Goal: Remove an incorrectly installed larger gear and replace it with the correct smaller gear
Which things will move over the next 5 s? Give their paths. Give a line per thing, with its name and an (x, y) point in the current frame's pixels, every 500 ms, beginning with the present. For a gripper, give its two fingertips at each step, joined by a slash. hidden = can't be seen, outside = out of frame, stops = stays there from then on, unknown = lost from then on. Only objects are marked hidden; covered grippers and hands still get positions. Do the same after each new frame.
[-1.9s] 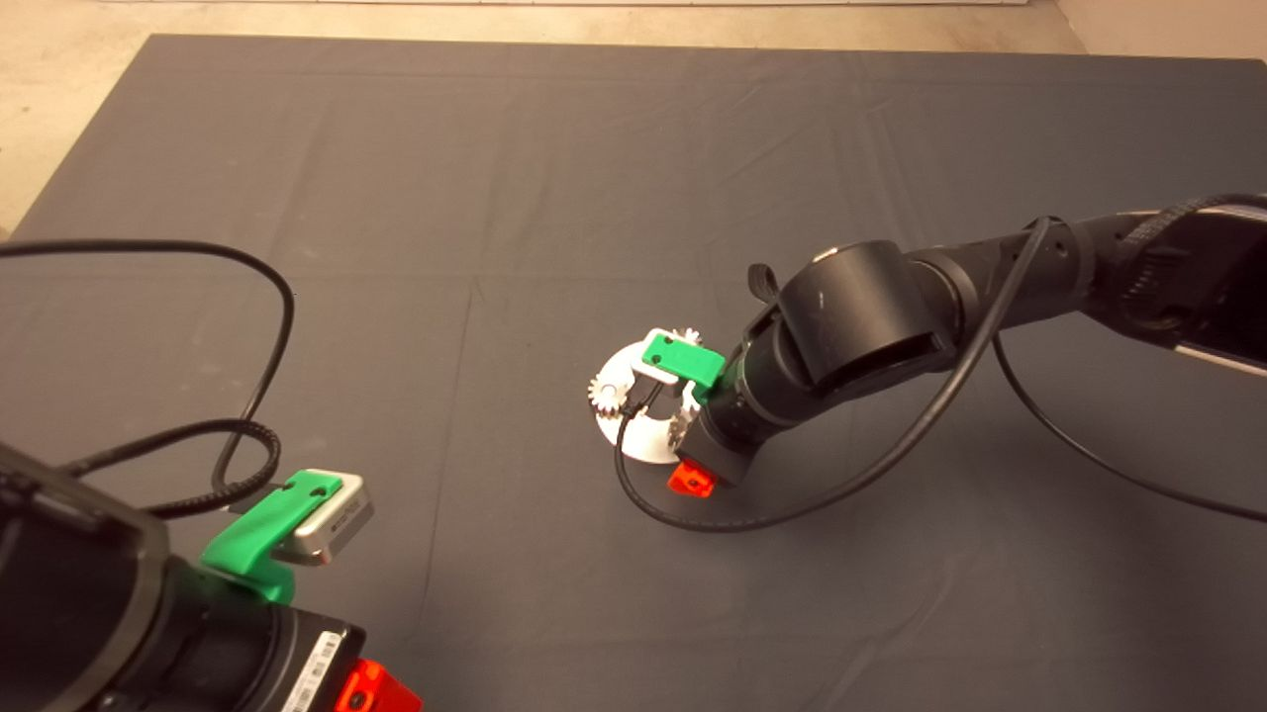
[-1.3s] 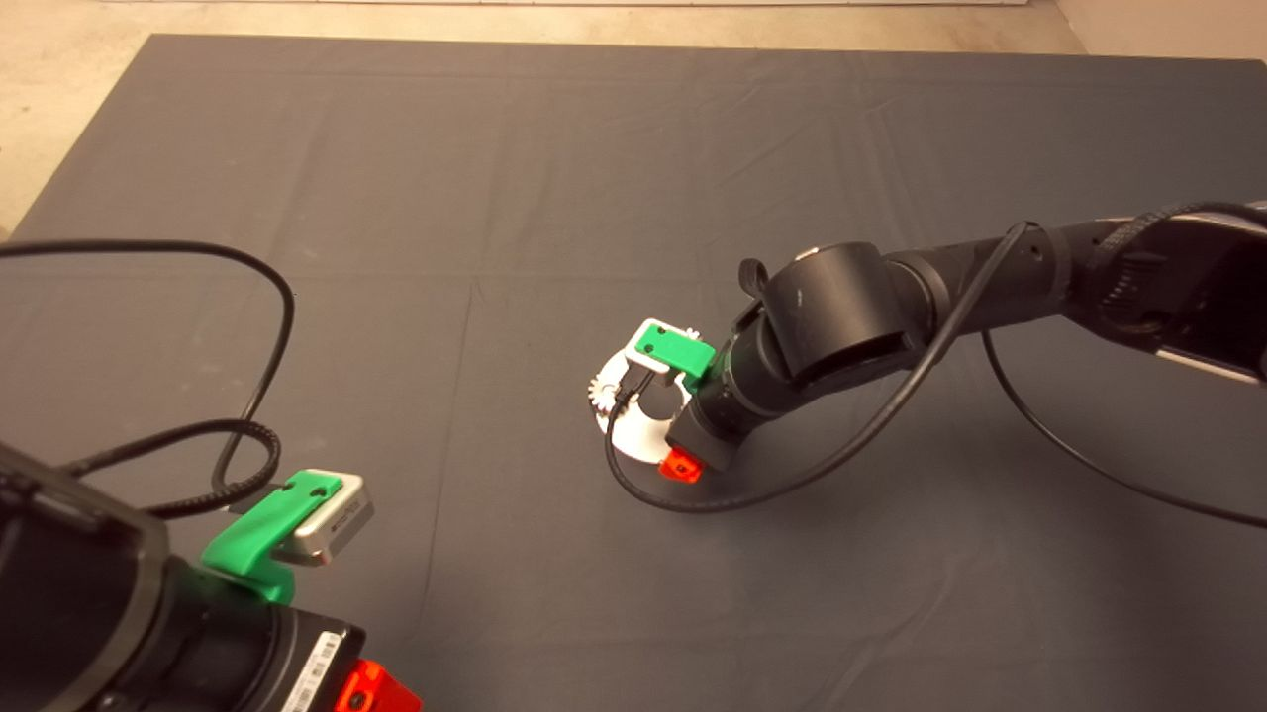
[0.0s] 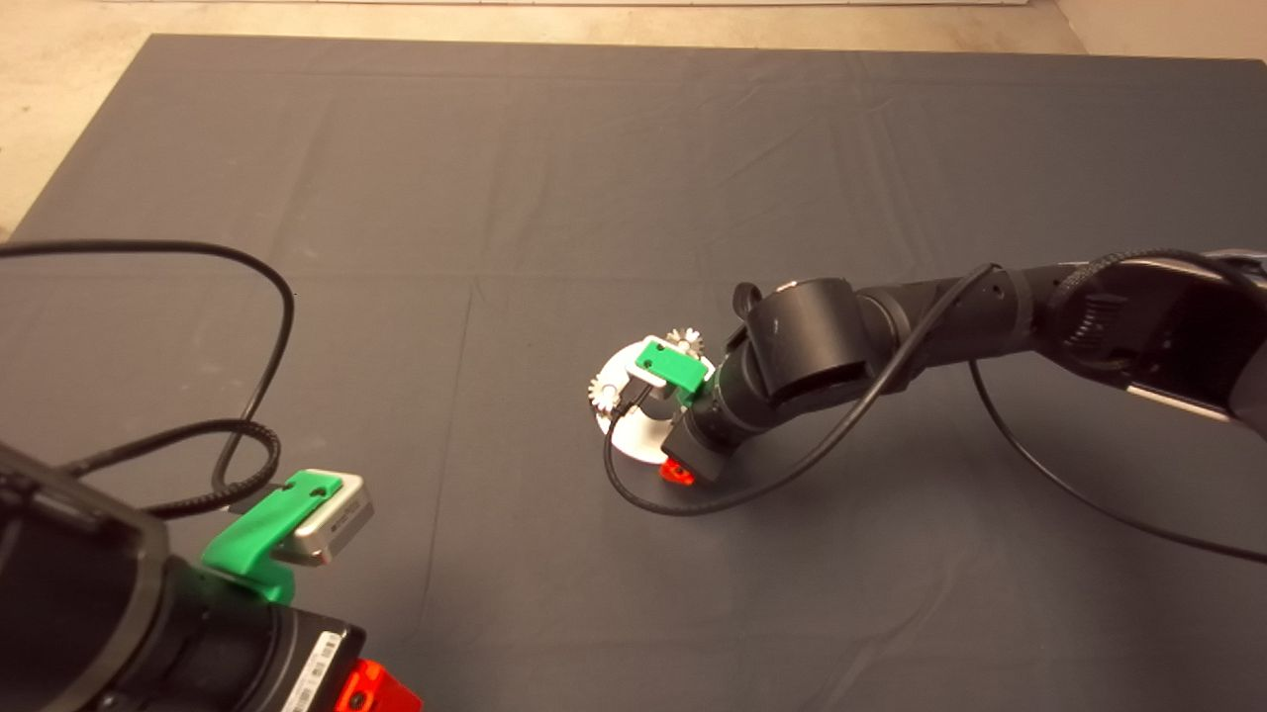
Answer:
robot's right gripper: (670, 472)/(711, 412) (672, 467)/(708, 415) (672, 464)/(703, 420) (676, 458)/(702, 422) (677, 457)/(702, 422) (678, 456)/(702, 422) (678, 456)/(702, 422) (678, 451)/(702, 418) (678, 411)/(702, 377) (677, 379)/(704, 344) (752, 378)/(780, 345)

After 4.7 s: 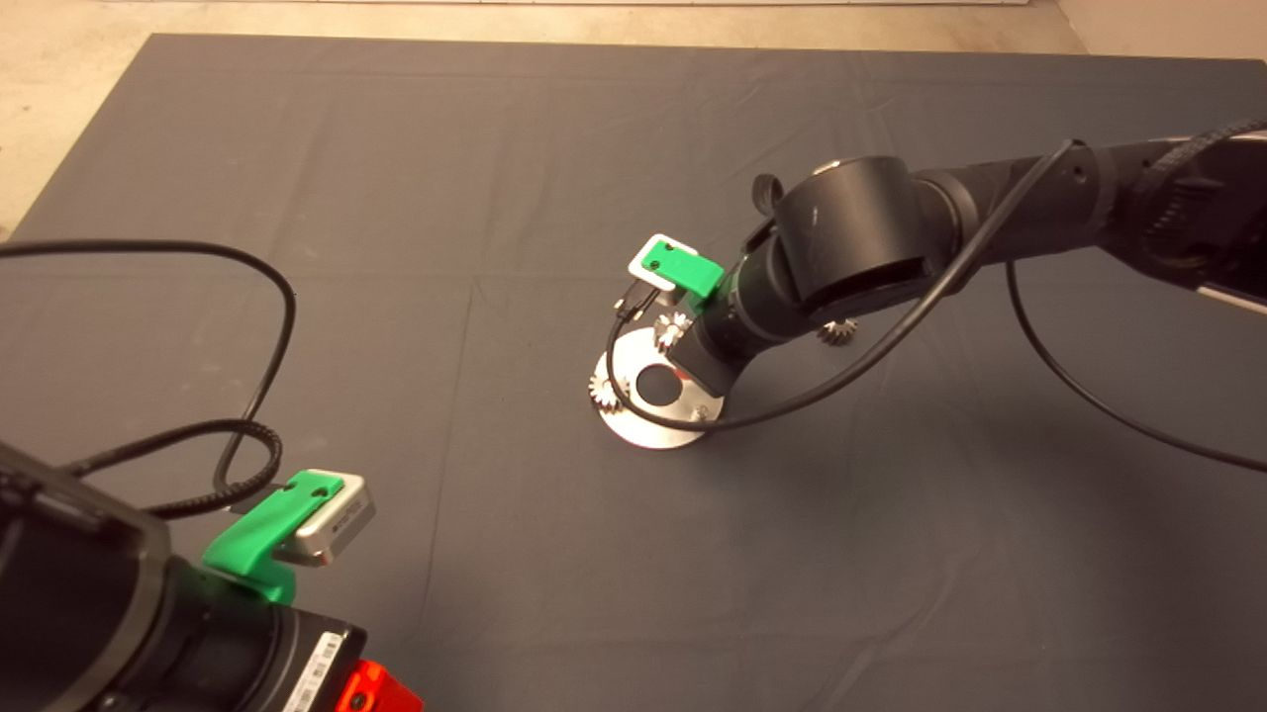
large metal bevel gear: hidden (787, 366) (865, 425) (871, 446) (863, 455) (851, 457) hidden hidden (851, 457) stops
robot's right gripper: (694, 370)/(721, 336) (776, 386)/(804, 354) (842, 442)/(871, 413) (853, 470)/(881, 442) (843, 475)/(870, 446) (834, 467)/(863, 438) (831, 468)/(863, 435) (832, 408)/(874, 372) (825, 303)/(883, 269) (802, 296)/(870, 269) (804, 324)/(882, 302)

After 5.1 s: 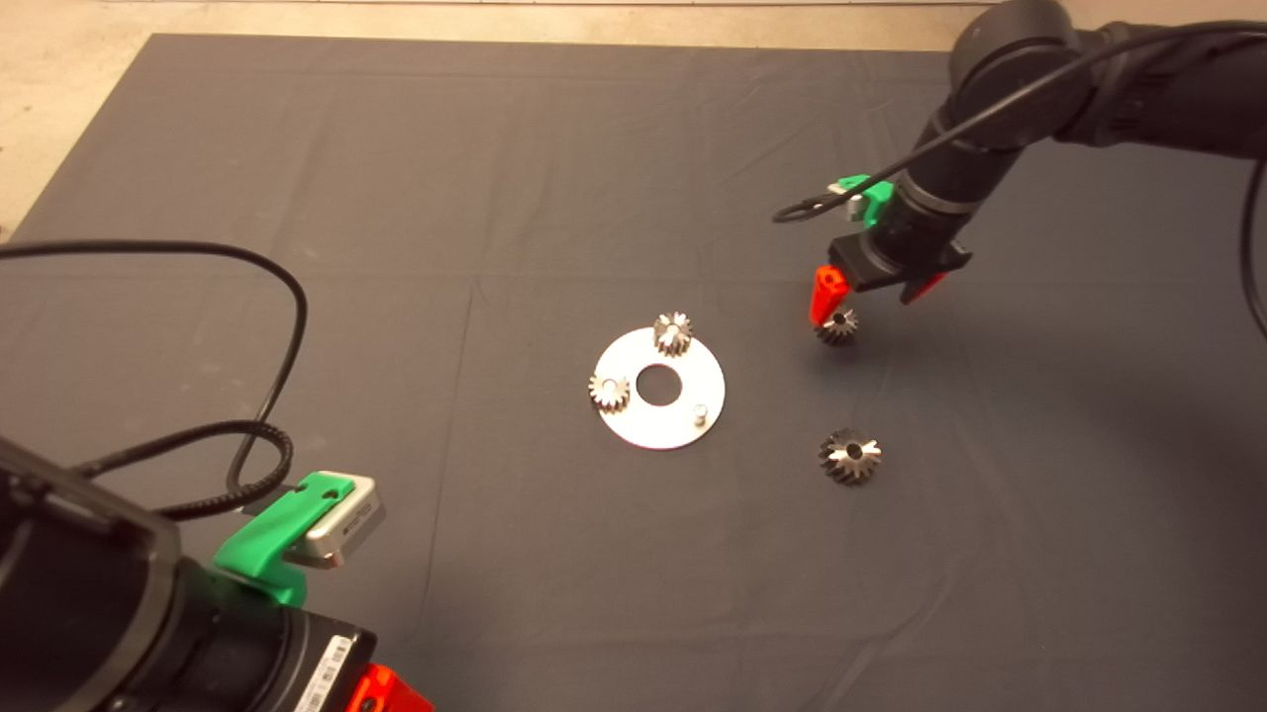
robot's right gripper: (824, 328)/(903, 309) (869, 338)/(951, 324) (867, 357)/(946, 340) (838, 345)/(913, 325) (829, 341)/(903, 324) (826, 340)/(895, 323) (825, 340)/(889, 324) (816, 346)/(873, 332) (818, 341)/(870, 329) stops

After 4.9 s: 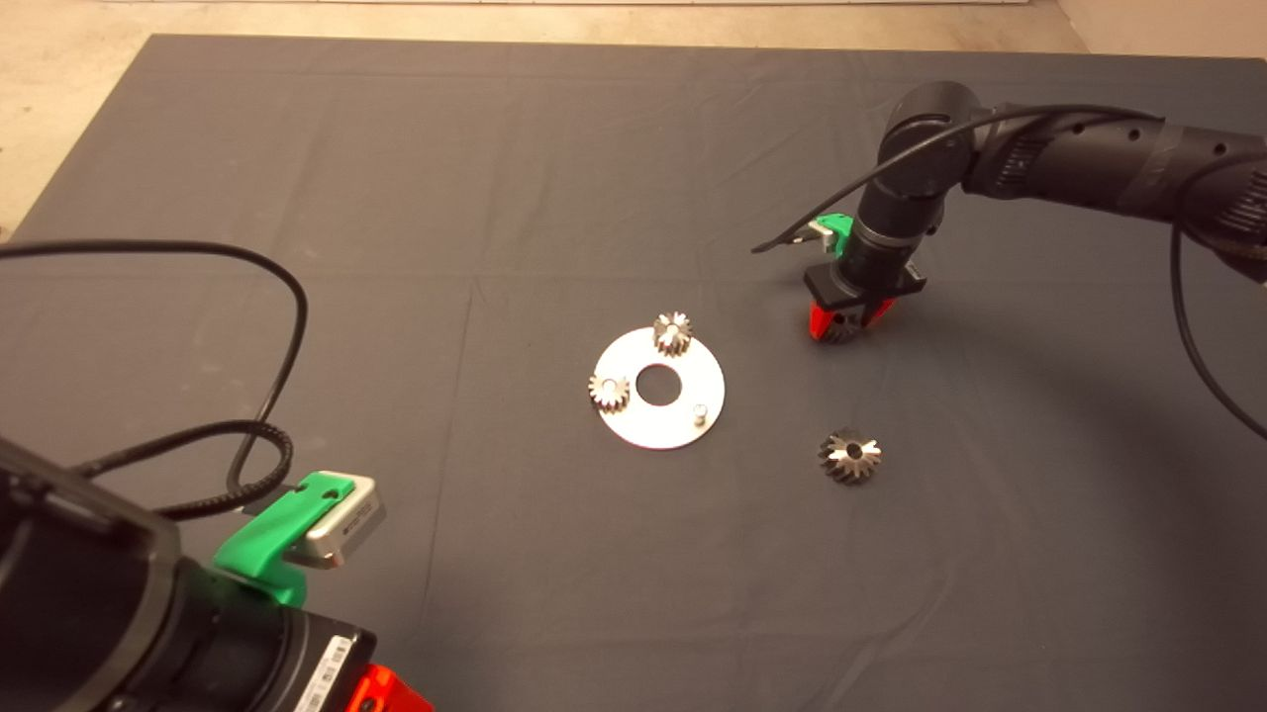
small metal bevel gear: (839, 324) (843, 324) (845, 324) (842, 324) (807, 280) (774, 265) (743, 282) (719, 315) (713, 330) (707, 345) (701, 358)
robot's right gripper: (823, 339)/(864, 330) (827, 338)/(860, 331) (828, 338)/(859, 331) (827, 339)/(857, 333) (794, 296)/(825, 287) (758, 269)/(790, 258) (723, 297)/(753, 281) (709, 339)/(735, 315) (710, 374)/(729, 348) (709, 376)/(722, 346) (704, 377)/(711, 344)

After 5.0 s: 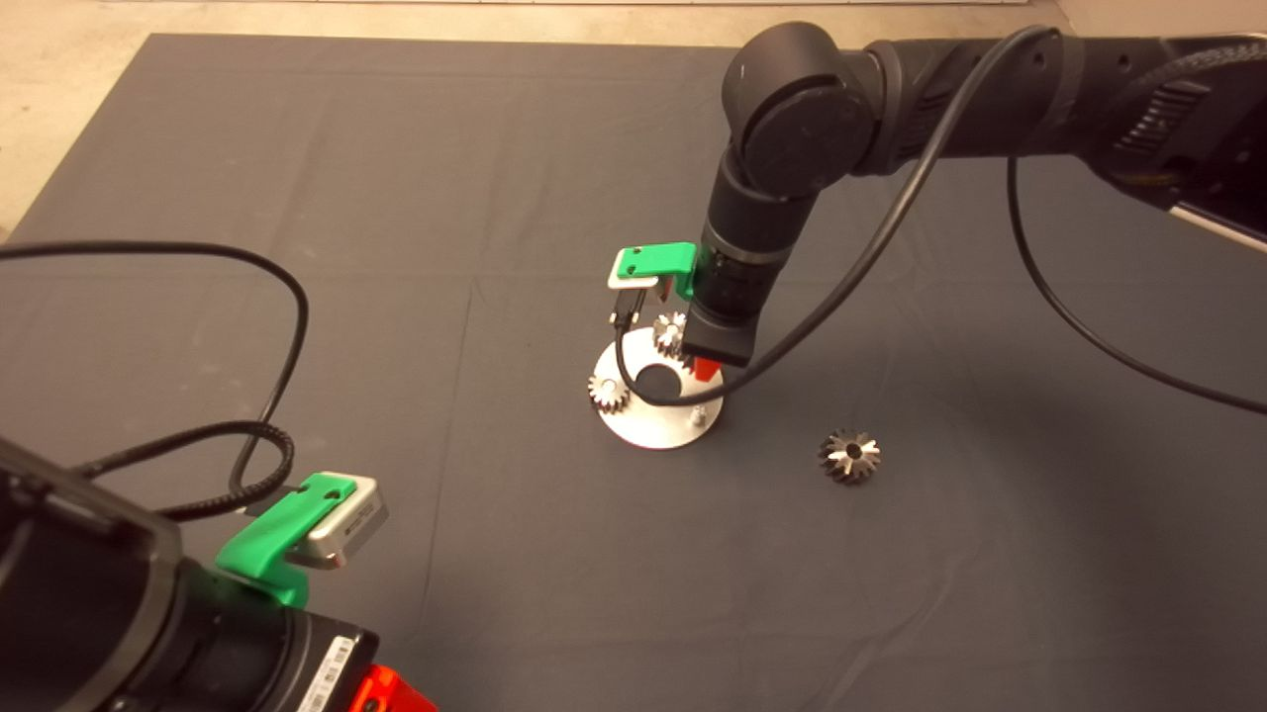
small metal bevel gear: (701, 358) (698, 389) (698, 406) stops
robot's right gripper: (704, 377)/(711, 344) (699, 403)/(701, 368) (706, 426)/(708, 392) (705, 428)/(709, 395) (705, 420)/(709, 387) (705, 413)/(709, 381) (704, 419)/(708, 387) stops

